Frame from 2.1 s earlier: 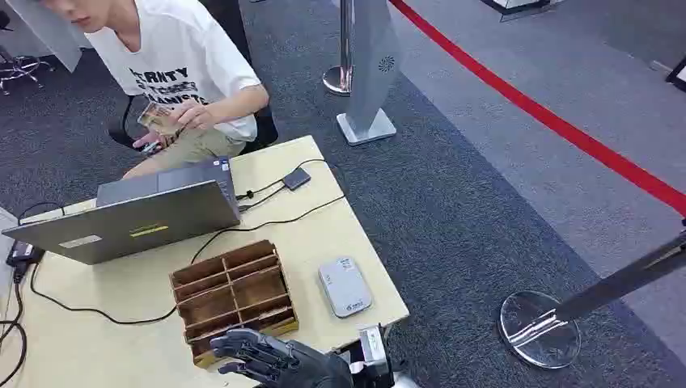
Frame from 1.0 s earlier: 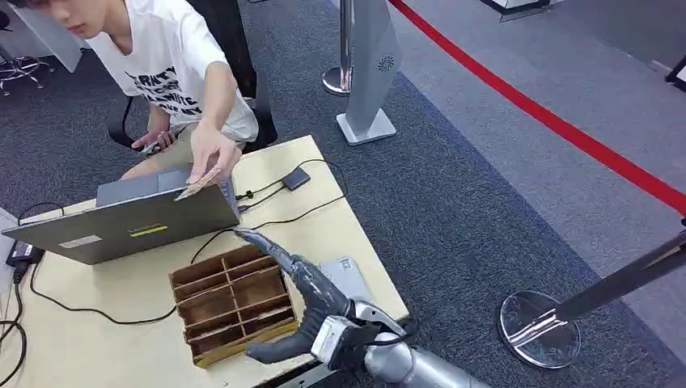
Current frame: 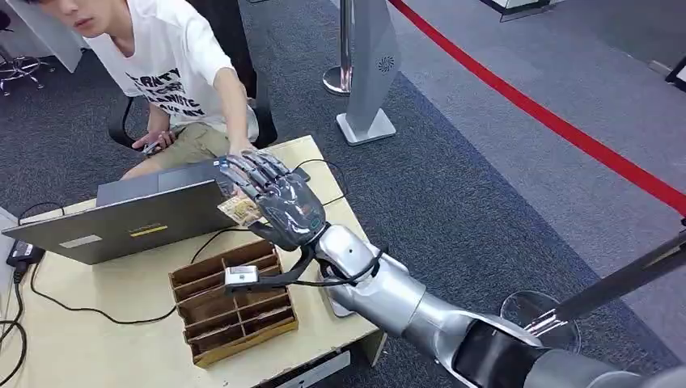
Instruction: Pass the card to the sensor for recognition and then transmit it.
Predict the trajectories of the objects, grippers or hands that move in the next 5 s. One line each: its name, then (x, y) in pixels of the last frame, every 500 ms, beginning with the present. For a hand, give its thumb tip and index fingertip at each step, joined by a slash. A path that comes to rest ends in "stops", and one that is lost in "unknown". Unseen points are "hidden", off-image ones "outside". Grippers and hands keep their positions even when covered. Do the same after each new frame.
beige printed card: (242, 208) (253, 211) (255, 224) (272, 241) (316, 260) (332, 261) (348, 260) (356, 264) stops
robot hand: (249, 225)/(218, 164) (248, 217)/(240, 205) (251, 226)/(246, 213) (281, 237)/(281, 224) (322, 258)/(322, 245) (337, 262)/(338, 247) (351, 263)/(355, 248) (357, 267)/(362, 252) stops
human hand on the right: (242, 191)/(230, 193) (260, 188)/(250, 191) (259, 173)/(251, 183) (211, 129)/(205, 138) (189, 133)/(185, 142) (185, 134)/(183, 143) (185, 134)/(183, 143) (183, 130)/(181, 139) (178, 121)/(176, 131) (173, 112)/(171, 122) (169, 106)/(168, 117)
human hand on the left: (133, 146)/(147, 153) (133, 146)/(147, 153) (133, 146)/(147, 153) (134, 146)/(147, 153) (134, 147)/(147, 154) (135, 147)/(148, 154) (135, 147)/(148, 154) (135, 146)/(146, 155) (136, 145)/(141, 155) (137, 143)/(136, 156) (125, 143)/(133, 157)

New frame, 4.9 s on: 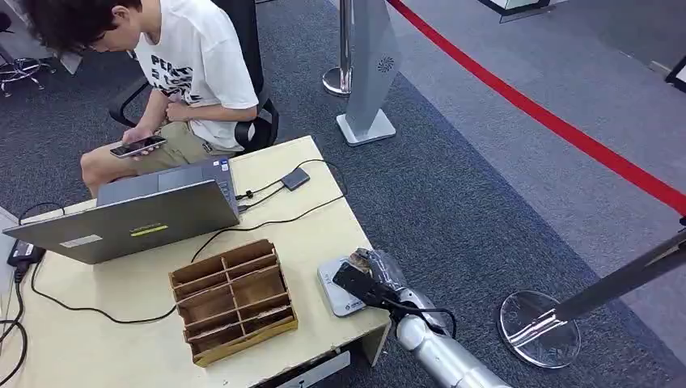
beige printed card: (360, 263) (360, 263) (360, 263) (360, 263) (360, 263) (360, 263) (360, 261) (359, 252) (346, 233) (314, 200) (282, 167)
robot hand: (355, 268)/(358, 254) (355, 268)/(358, 254) (355, 268)/(358, 254) (355, 268)/(358, 254) (355, 268)/(358, 254) (355, 268)/(358, 254) (355, 266)/(359, 252) (358, 255)/(363, 241) (347, 236)/(351, 222) (312, 203)/(315, 189) (278, 171)/(279, 157)

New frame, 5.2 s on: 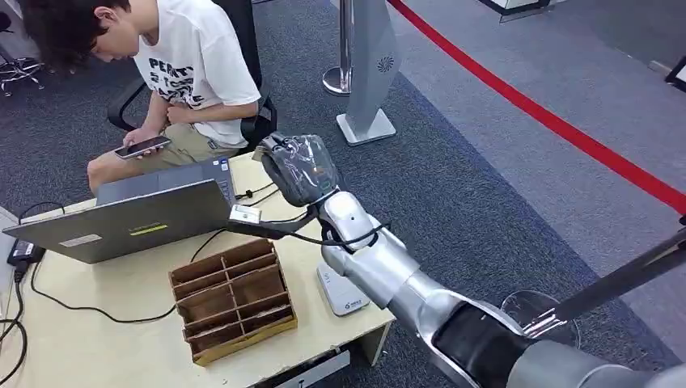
beige printed card: (269, 153) (270, 126) (268, 131) (266, 135) hidden hidden hidden hidden hidden hidden hidden
robot hand: (265, 158)/(265, 144) (265, 131)/(263, 115) (264, 136)/(260, 121) (259, 147)/(256, 126) (243, 187)/(246, 128) (232, 268)/(238, 178) (221, 326)/(217, 273) (212, 367)/(198, 346) (212, 386)/(195, 373) (229, 386)/(202, 359) (242, 378)/(210, 312)
human hand on the right: (170, 109)/(169, 120) (158, 103)/(160, 121) (211, 122)/(215, 140) (241, 134)/(244, 152) (174, 117)/(172, 133) (147, 111)/(144, 126) (153, 112)/(156, 126) (160, 112)/(165, 126) (167, 113)/(171, 127) (171, 114)/(177, 127) (173, 115)/(177, 128)

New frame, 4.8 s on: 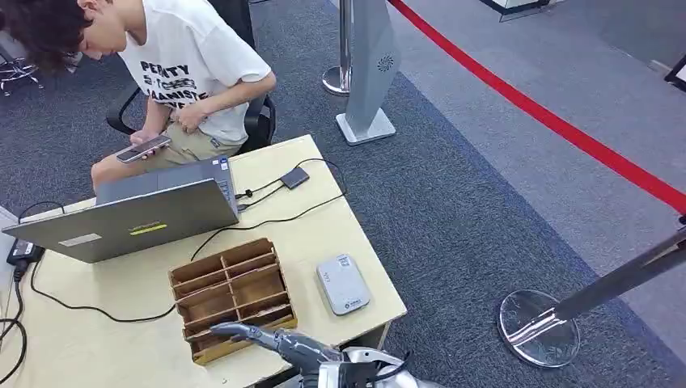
robot hand: (252, 386)/(211, 328) (228, 365)/(209, 287) (223, 331)/(214, 320) (226, 315)/(220, 302) (222, 300)/(215, 285) (220, 293)/(212, 278) (223, 289)/(215, 273) (229, 283)/(221, 265) (235, 281)/(226, 256) (242, 278)/(232, 257) (246, 278)/(237, 263)
human hand on the right: (171, 114)/(176, 126) (176, 118)/(178, 131) (175, 120)/(179, 132) (175, 124)/(180, 134) (157, 100)/(155, 105) (131, 60)/(117, 67) (127, 57)/(113, 67) (143, 85)/(138, 95) (155, 101)/(158, 113) (167, 107)/(169, 118) (170, 108)/(172, 119)
human hand on the left: (135, 141)/(140, 160) (135, 145)/(143, 159) (135, 148)/(147, 162) (137, 148)/(149, 163) (127, 147)/(141, 160) (115, 144)/(130, 157) (112, 141)/(124, 155) (114, 139)/(122, 154) (121, 142)/(128, 158) (143, 150)/(152, 164) (151, 155)/(164, 166)

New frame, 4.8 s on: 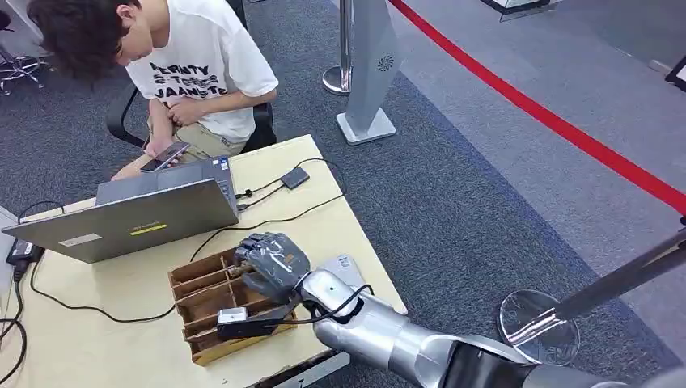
beige printed card: hidden hidden hidden hidden hidden hidden (199, 128) (227, 144) (255, 161) (266, 167) (266, 167)
robot hand: (244, 278)/(235, 263) (248, 278)/(240, 264) (250, 277)/(243, 264) (249, 292)/(244, 276) (249, 317)/(244, 299) (251, 335)/(244, 319) (254, 329)/(248, 315) (258, 328)/(252, 316) (261, 327)/(257, 318) (264, 326)/(259, 317) (259, 326)/(250, 307)
human hand on the right: (169, 108)/(171, 119) (172, 108)/(173, 120) (169, 108)/(171, 119) (172, 113)/(174, 123) (174, 116)/(177, 126) (180, 116)/(179, 128) (185, 116)/(181, 128) (185, 119)/(183, 131) (185, 122)/(186, 133) (183, 126)/(183, 137) (182, 128)/(182, 137)

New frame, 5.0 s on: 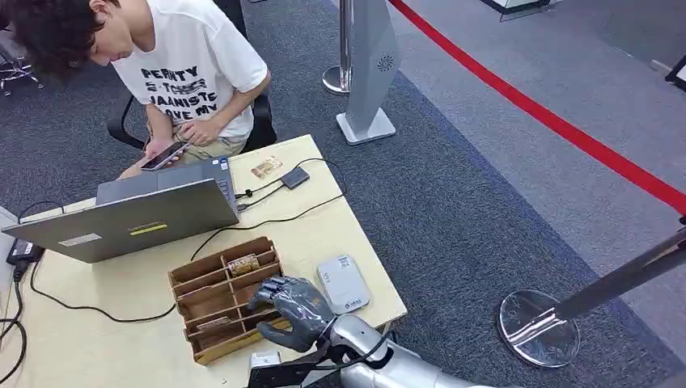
gold hotel card: hidden hidden (274, 311) (274, 311) (275, 310) (277, 308) (277, 300) (279, 273) (284, 230) (270, 185) (220, 147)
robot hand: (259, 326)/(250, 307) (257, 322)/(248, 299) (260, 320)/(252, 297) (269, 319)/(262, 301) (274, 317)/(268, 300) (278, 316)/(272, 299) (277, 304)/(274, 294) (280, 281)/(279, 270) (289, 243)/(288, 233) (274, 197)/(273, 187) (221, 154)/(219, 143)
human hand on the right: (182, 128)/(182, 137) (182, 128)/(182, 137) (182, 128)/(182, 137) (179, 128)/(179, 137) (167, 119)/(166, 129) (145, 89)/(142, 96) (120, 47)/(110, 48) (119, 57)/(108, 59) (130, 71)/(123, 80) (162, 87)/(158, 101) (211, 129)/(200, 133)
human hand on the left: (148, 154)/(162, 165) (148, 154)/(162, 165) (147, 154)/(161, 165) (141, 152)/(156, 163) (128, 149)/(143, 160) (118, 143)/(131, 155) (117, 143)/(129, 156) (131, 149)/(144, 161) (146, 151)/(160, 162) stops

